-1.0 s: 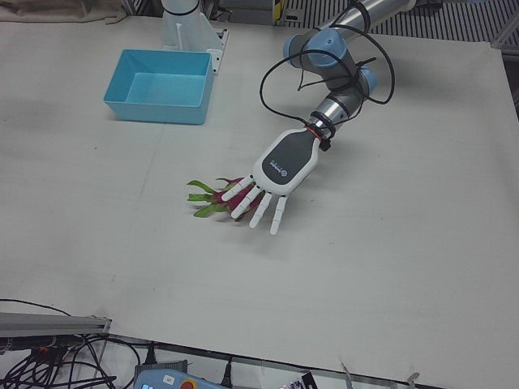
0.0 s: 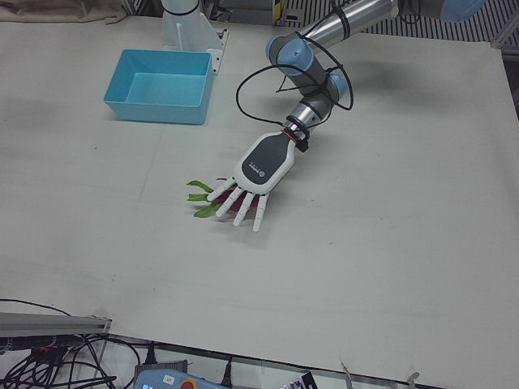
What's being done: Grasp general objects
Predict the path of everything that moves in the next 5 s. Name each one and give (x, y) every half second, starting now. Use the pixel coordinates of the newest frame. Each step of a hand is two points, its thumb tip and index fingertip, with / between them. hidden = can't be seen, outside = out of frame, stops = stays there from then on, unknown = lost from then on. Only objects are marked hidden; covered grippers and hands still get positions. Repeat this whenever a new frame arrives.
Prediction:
red dragon fruit with green leaves: (234, 199) (236, 192) (236, 186) (233, 182) (206, 157) (156, 114) (107, 72) (108, 44) (109, 38) (138, 62) (159, 79)
white five-fingered robot hand: (242, 176)/(208, 199) (238, 176)/(212, 203) (235, 176)/(214, 203) (232, 172)/(215, 197) (207, 148)/(191, 170) (162, 104)/(145, 126) (117, 61)/(100, 82) (119, 34)/(100, 54) (123, 25)/(97, 49) (130, 20)/(84, 63) (134, 17)/(75, 74)

